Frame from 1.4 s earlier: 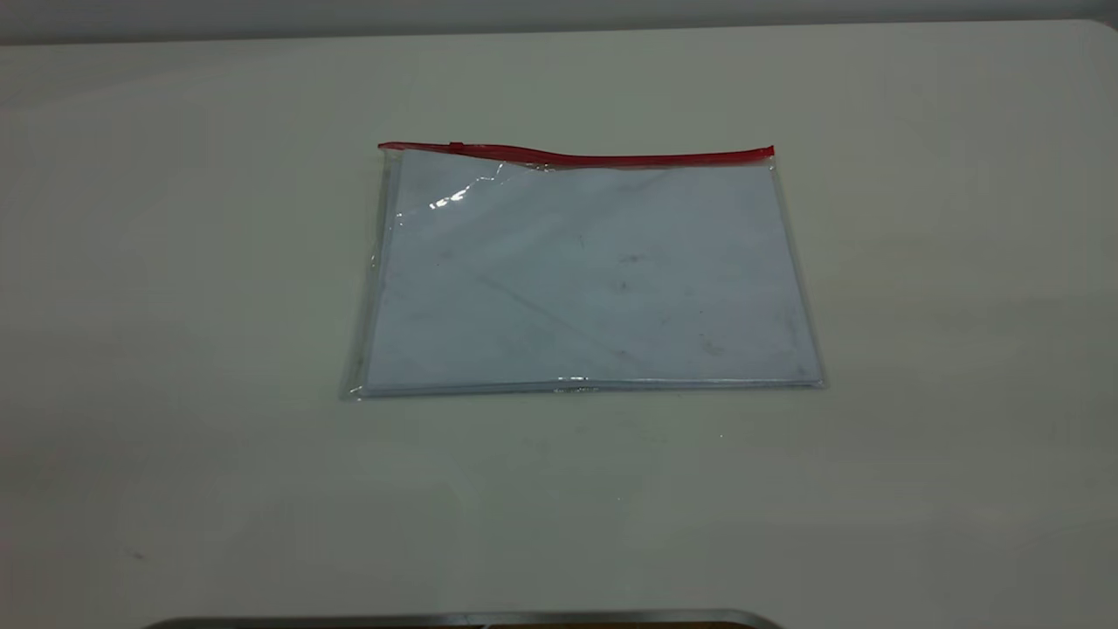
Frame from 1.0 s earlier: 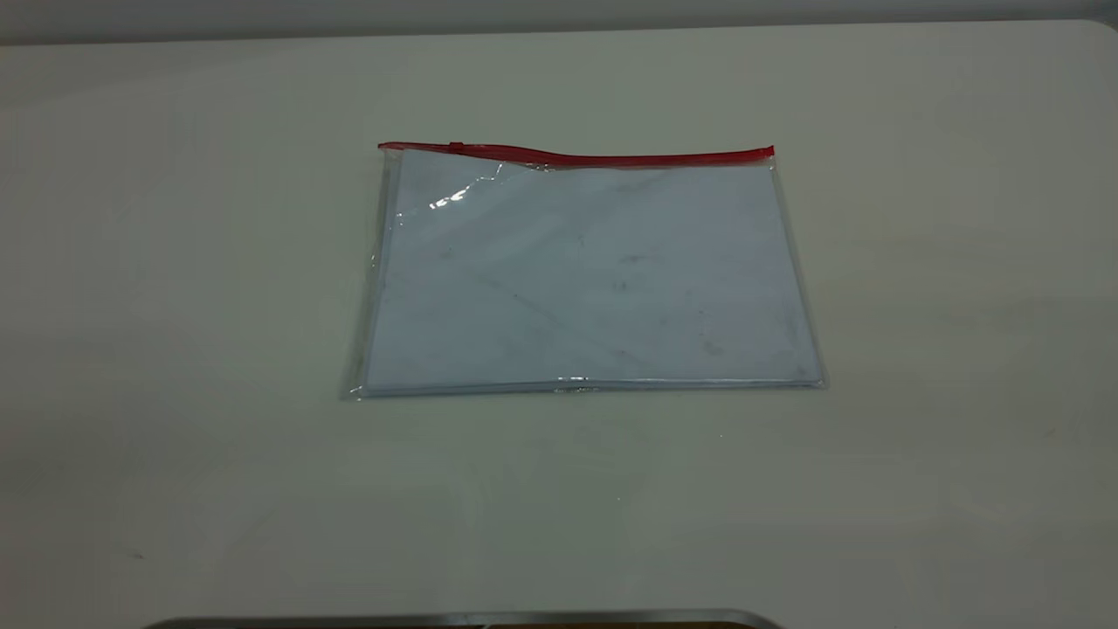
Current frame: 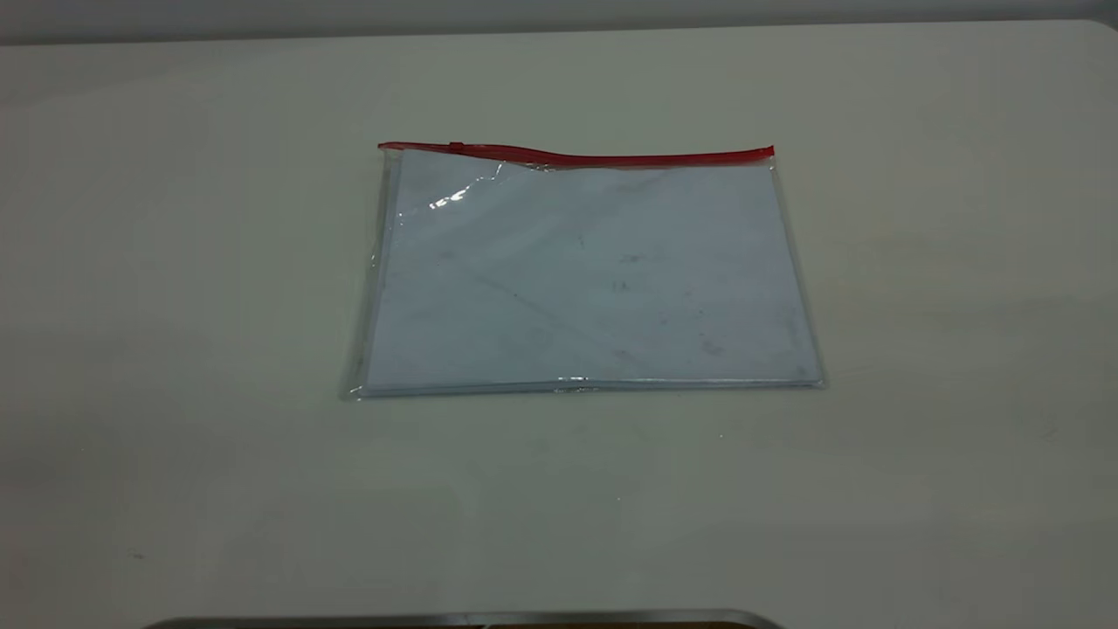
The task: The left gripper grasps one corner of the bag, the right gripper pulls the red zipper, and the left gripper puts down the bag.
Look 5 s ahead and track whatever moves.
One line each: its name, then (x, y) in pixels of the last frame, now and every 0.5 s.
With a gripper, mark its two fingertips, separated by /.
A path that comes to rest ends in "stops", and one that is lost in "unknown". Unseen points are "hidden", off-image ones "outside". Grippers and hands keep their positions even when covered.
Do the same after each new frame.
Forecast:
clear plastic bag with red zipper: (585, 271) (585, 271) (585, 271) (585, 271) (585, 271) (585, 271) (586, 270) (589, 263) (594, 255) (652, 292) (684, 292)
robot's left gripper: outside outside outside (138, 13)/outside (271, 145)/(323, 128) (354, 186)/(401, 172) (397, 197)/(439, 177) (439, 160)/(442, 159) (470, 94)/(470, 96) (571, 114)/(568, 119) (615, 93)/(612, 98)
robot's right gripper: outside outside outside outside (1046, 9)/outside (994, 51)/(1077, 33) (995, 52)/(1077, 33) (992, 42)/(1071, 19) (933, 23)/outside (778, 66)/(825, 42) (682, 82)/(726, 62)

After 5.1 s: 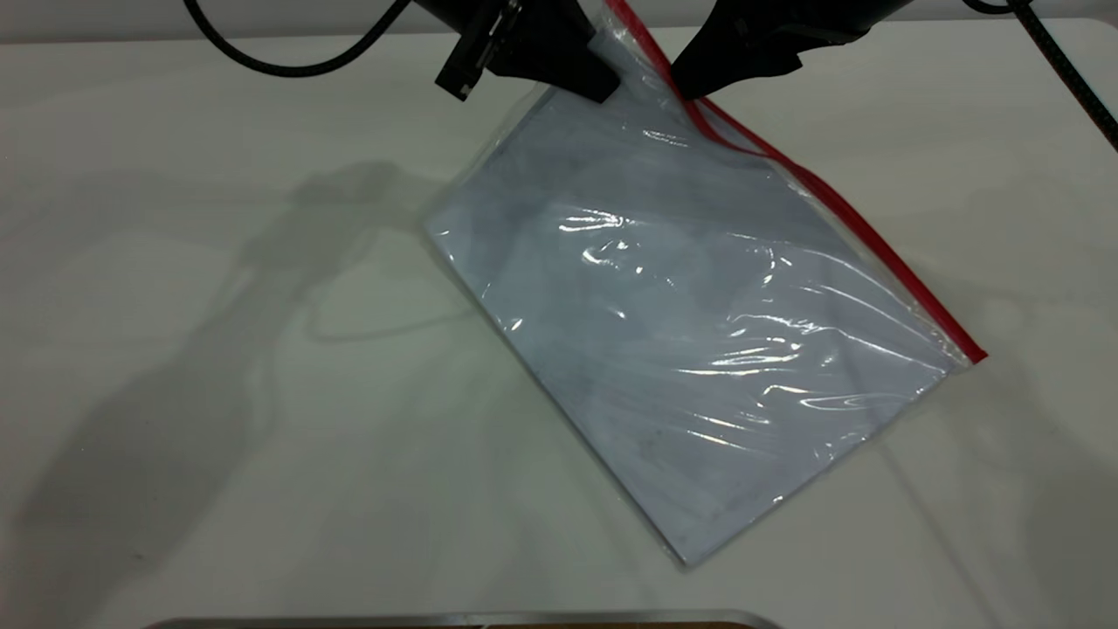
clear plastic bag with red zipper: (692, 292) (694, 287) (697, 283) (695, 280) (695, 280) (695, 281) (695, 278) (683, 269) (634, 252) (613, 241) (604, 259)
robot's left gripper: (621, 84)/(619, 89) (629, 72)/(627, 77) (629, 72)/(628, 77) (629, 73)/(628, 76) (633, 66)/(633, 70) (638, 72)/(638, 75) (642, 70)/(642, 73) (615, 53)/(616, 55) (556, 38)/(556, 40) (522, 32)/(523, 34) (516, 43)/(516, 45)
robot's right gripper: (681, 80)/(725, 60) (679, 76)/(709, 65) (685, 68)/(699, 64) (682, 58)/(694, 55) (687, 57)/(690, 56) (716, 95)/(718, 94) (750, 126)/(752, 125) (785, 140)/(787, 139) (822, 211)/(825, 209) (886, 229)/(889, 227) (901, 239)/(912, 235)

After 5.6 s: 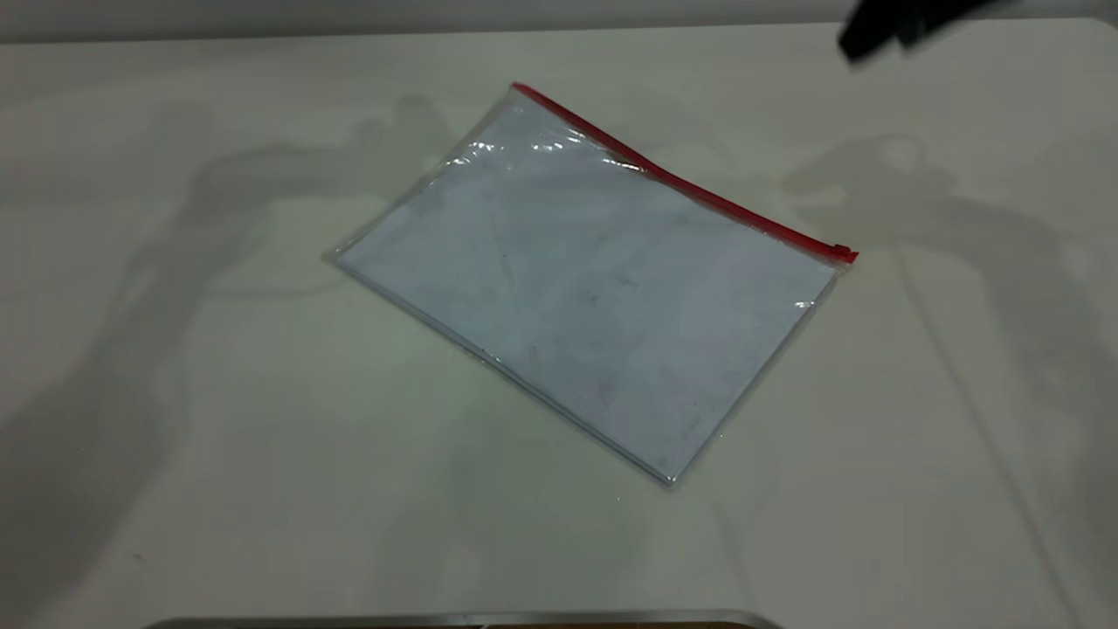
robot's right gripper: (847, 62)/(896, 49) outside outside outside outside outside outside outside stops

